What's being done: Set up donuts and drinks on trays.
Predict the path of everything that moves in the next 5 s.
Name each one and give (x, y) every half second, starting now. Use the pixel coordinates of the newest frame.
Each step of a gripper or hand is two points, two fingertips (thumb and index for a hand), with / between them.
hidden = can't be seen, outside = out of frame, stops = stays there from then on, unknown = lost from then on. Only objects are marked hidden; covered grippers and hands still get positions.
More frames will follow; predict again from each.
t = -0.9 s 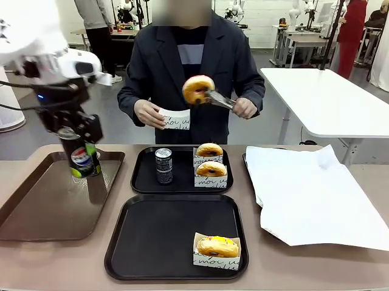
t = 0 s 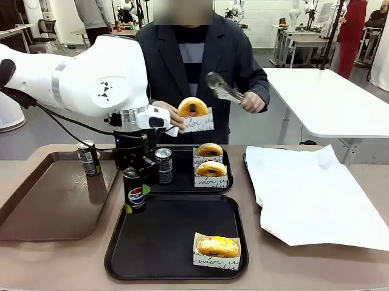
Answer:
black Pepsi can: (134, 190) (50, 176) (17, 172) (19, 174) (33, 175) (70, 186) (105, 205) (123, 213) (130, 210) (131, 214) (130, 217)
red-glazed donut: (193, 110) (207, 178) (210, 205) stops
white printed paper holder: (196, 121) (208, 187) (211, 213) stops
metal tongs: (230, 92) (250, 90) (253, 90) (240, 92) (224, 93) (220, 93) (222, 95) (230, 98) (233, 100) stops
hand on the left: (179, 112)/(184, 121) (193, 174)/(193, 188) (183, 178)/(181, 192) (143, 122)/(140, 129) outside outside outside outside outside outside outside
hand on the right: (244, 96)/(241, 105) (258, 97)/(253, 106) (258, 99)/(252, 108) (244, 104)/(238, 112) (230, 103)/(223, 113) (226, 103)/(220, 112) (229, 104)/(222, 114) (236, 106)/(229, 116) (239, 107)/(232, 117) stops
robot's left gripper: (143, 194)/(130, 185) (38, 171)/(26, 165) (30, 170)/(18, 164) (30, 171)/(18, 165) (37, 172)/(24, 165) (87, 185)/(74, 177) (120, 209)/(108, 198) (137, 215)/(126, 205) (142, 212)/(131, 202) (141, 221)/(129, 209) (144, 220)/(128, 203)

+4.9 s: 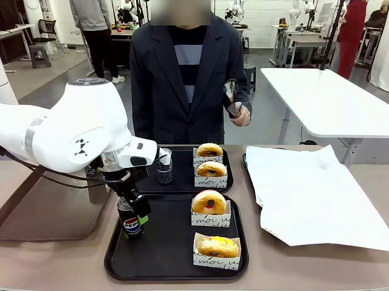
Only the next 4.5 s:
robot's left gripper: (143, 221)/(129, 205) (143, 215)/(126, 198) (132, 191)/(107, 176) (126, 180)/(100, 170) (33, 134)/(4, 147) outside outside outside outside outside

